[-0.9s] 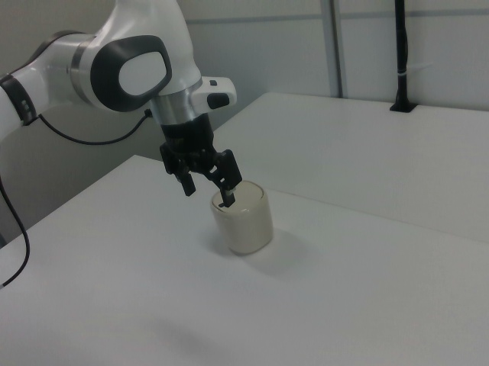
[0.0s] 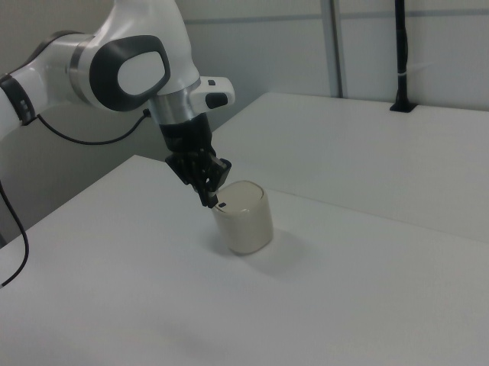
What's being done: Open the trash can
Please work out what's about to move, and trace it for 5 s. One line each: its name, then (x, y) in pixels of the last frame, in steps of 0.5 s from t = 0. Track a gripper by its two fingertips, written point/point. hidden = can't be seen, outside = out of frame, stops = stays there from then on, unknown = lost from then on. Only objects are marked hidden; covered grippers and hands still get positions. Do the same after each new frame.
cream trash can lid: (238, 197) (238, 197) (238, 197) (238, 197) (238, 197) (238, 197) (240, 192) (244, 181) (247, 173) stops
gripper: (216, 205)/(209, 203) (210, 202)/(210, 202) (222, 204)/(222, 204) (218, 189)/(218, 189) (220, 193)/(219, 193) (223, 198)/(223, 198) (225, 200)/(225, 200) (222, 180)/(222, 180) (212, 151)/(212, 151) (200, 184)/(199, 183) (191, 192)/(190, 192)

